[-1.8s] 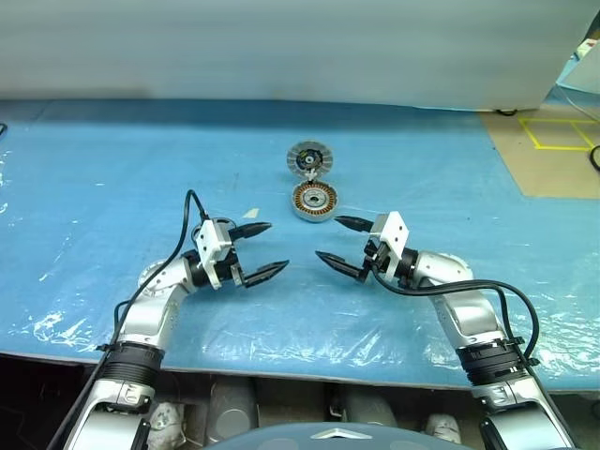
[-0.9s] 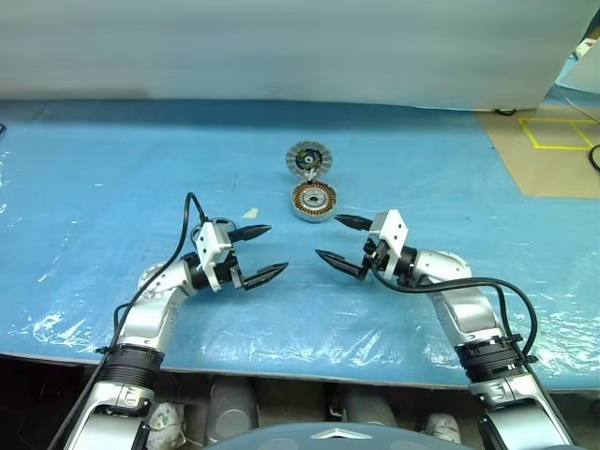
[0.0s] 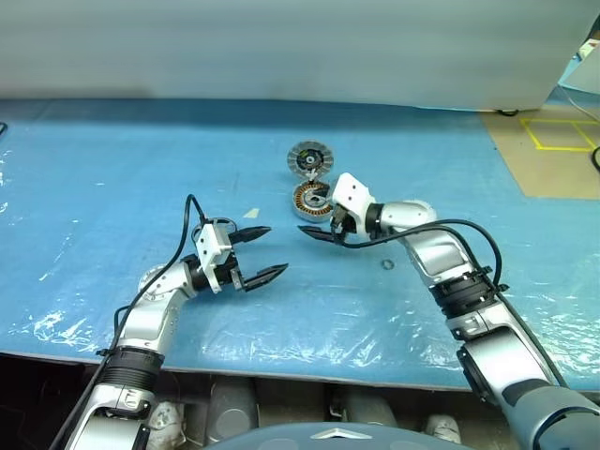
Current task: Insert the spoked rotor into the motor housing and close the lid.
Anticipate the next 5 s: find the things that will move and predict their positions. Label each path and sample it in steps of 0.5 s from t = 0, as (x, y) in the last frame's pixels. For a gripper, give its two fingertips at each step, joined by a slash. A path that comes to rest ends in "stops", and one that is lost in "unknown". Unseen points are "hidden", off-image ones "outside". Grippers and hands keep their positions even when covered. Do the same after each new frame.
motor housing with copper coils: (314, 201) (314, 201) (315, 205) (292, 247) stops
round silver motor lid: (309, 159) (309, 159) (321, 164) (282, 205) stops
small metal ring: (387, 264) (387, 264) (387, 264) (387, 264) hidden (387, 264) (387, 264) (387, 264) (387, 264) (367, 251) (334, 246)
left gripper: (272, 229)/(289, 264) (270, 229)/(287, 264) (270, 227)/(287, 263) (266, 227)/(282, 266) (267, 229)/(283, 267) (277, 241)/(294, 279) (278, 244)/(295, 283) (278, 245)/(295, 285) (277, 246)/(295, 285) (274, 243)/(292, 281) (268, 241)/(286, 279)
right gripper: (312, 192)/(297, 227) (316, 202)/(307, 221) (315, 209)/(306, 222) (288, 260)/(286, 273) (316, 233)/(310, 257) (382, 235)/(368, 248) (389, 253)/(376, 267) (394, 260)/(381, 274) (391, 260)/(382, 270) (367, 246)/(361, 255) (334, 241)/(330, 250)

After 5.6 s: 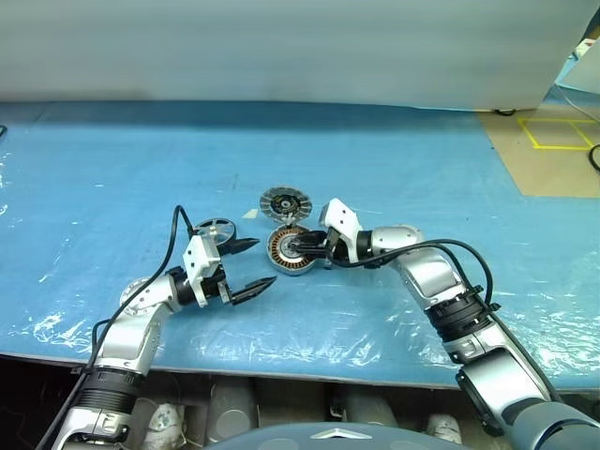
left gripper: (260, 241)/(277, 278) (260, 241)/(277, 278) (260, 241)/(277, 278) (260, 241)/(277, 278) (261, 240)/(278, 276) (261, 239)/(277, 276) (261, 236)/(277, 274) (258, 230)/(272, 268) (219, 185)/(233, 217) (212, 223)/(214, 228) (209, 220)/(212, 226)
right gripper: (293, 239)/(290, 247) (292, 240)/(289, 249) (292, 231)/(287, 246) (288, 236)/(286, 246) (281, 241)/(281, 247) (280, 242)/(280, 246) (283, 241)/(283, 246) (286, 240)/(286, 245) (287, 240)/(287, 245) (285, 241)/(285, 245) (283, 244)/(283, 247)

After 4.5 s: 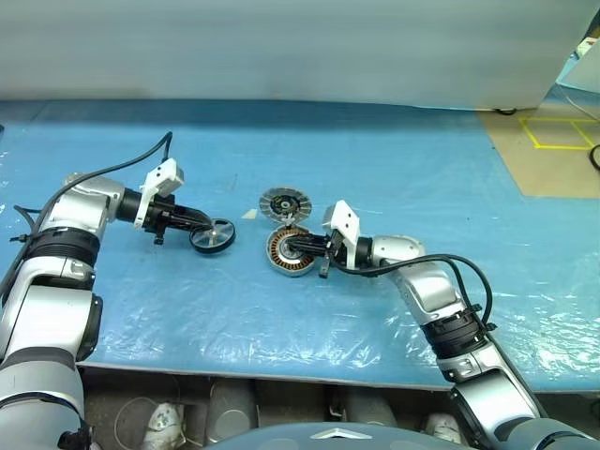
spoked rotor: (214, 235) (214, 235) (214, 236) (213, 238) (212, 240) (209, 244) (207, 247) (214, 242) (227, 233) (262, 232) (285, 233)
left gripper: (212, 223)/(214, 228) (209, 220)/(212, 226) (210, 215)/(216, 228) (213, 224)/(217, 233) (215, 232)/(218, 238) (213, 238)/(215, 243) (211, 244)/(213, 251) (218, 239)/(219, 246) (230, 229)/(229, 236) (266, 228)/(265, 234) (284, 226)/(286, 236)
right gripper: (285, 241)/(285, 245) (283, 244)/(283, 247) (282, 244)/(282, 248) (282, 245)/(282, 248) (281, 245)/(281, 249) (282, 245)/(282, 249) (283, 244)/(283, 248) (287, 241)/(287, 244) (294, 234)/(293, 238) (329, 230)/(328, 233) (331, 228)/(330, 231)

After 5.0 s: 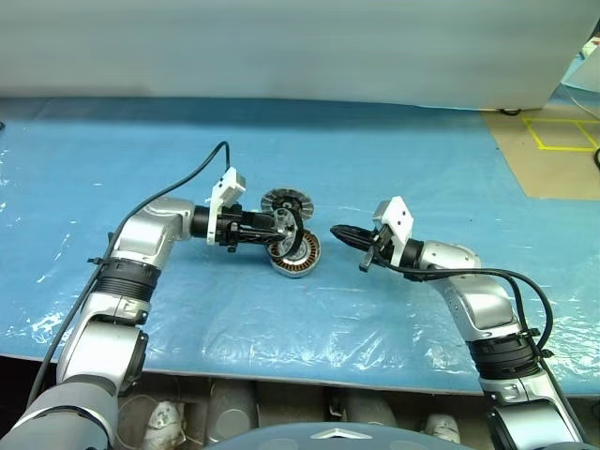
round silver motor lid: (288, 205) (288, 205) (286, 206) (287, 204) (290, 205) (288, 205) (295, 204) (295, 204) (300, 208) (300, 230) (302, 244)
spoked rotor: (285, 233) (285, 235) (289, 243) (294, 248) (295, 248) (295, 248) (301, 247) (301, 247) (301, 247) (301, 247) hidden
left gripper: (284, 226)/(286, 236) (285, 230)/(287, 238) (288, 237)/(294, 248) (285, 228)/(292, 249) (298, 237)/(298, 245) (273, 233)/(272, 237) (229, 200)/(228, 202) (294, 161)/(293, 164) (313, 182)/(313, 184) (319, 215)/(319, 218) (326, 229)/(326, 232)
right gripper: (331, 228)/(330, 231) (331, 227)/(330, 230) (331, 227)/(330, 230) (331, 226)/(330, 229) (329, 226)/(329, 229) (328, 225)/(327, 228) (328, 224)/(327, 227) (328, 230)/(327, 233) (338, 259)/(337, 261) (346, 261)/(345, 263) (348, 253)/(347, 256)

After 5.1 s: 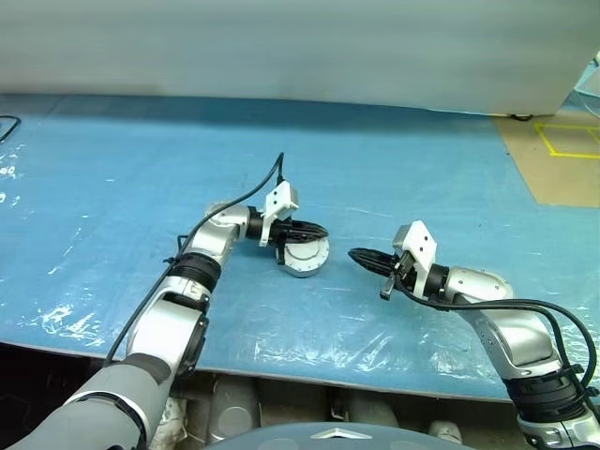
left gripper: (328, 231)/(327, 234) (300, 241)/(300, 244) (273, 251)/(272, 254) (255, 256)/(255, 259) (258, 256)/(258, 259) (260, 257)/(260, 259) (263, 256)/(263, 259) (265, 256)/(265, 258) (267, 255)/(267, 257) stops
right gripper: (349, 251)/(348, 254) (327, 240)/(320, 255) (305, 230)/(292, 255) (290, 224)/(273, 258) (291, 227)/(277, 259) (292, 230)/(280, 261) (291, 233)/(283, 263) (295, 235)/(286, 265) stops

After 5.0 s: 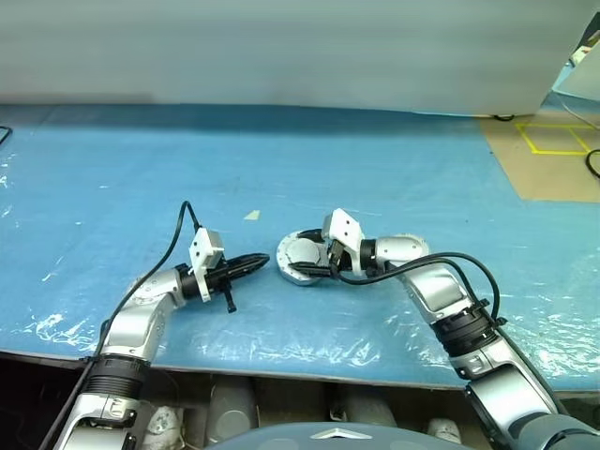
left gripper: (270, 256)/(270, 259) (271, 255)/(271, 258) (272, 256)/(272, 259) (272, 258)/(272, 261) (273, 258)/(273, 261) (277, 251)/(277, 254) (286, 250)/(286, 253) stops
right gripper: (296, 235)/(288, 265) (293, 237)/(283, 265) (292, 239)/(284, 269) (295, 239)/(288, 269) (297, 240)/(290, 271) (297, 239)/(289, 269) (297, 239)/(289, 269) (299, 238)/(287, 274) (316, 227)/(300, 256) (309, 254)/(309, 264) (312, 260)/(316, 265)

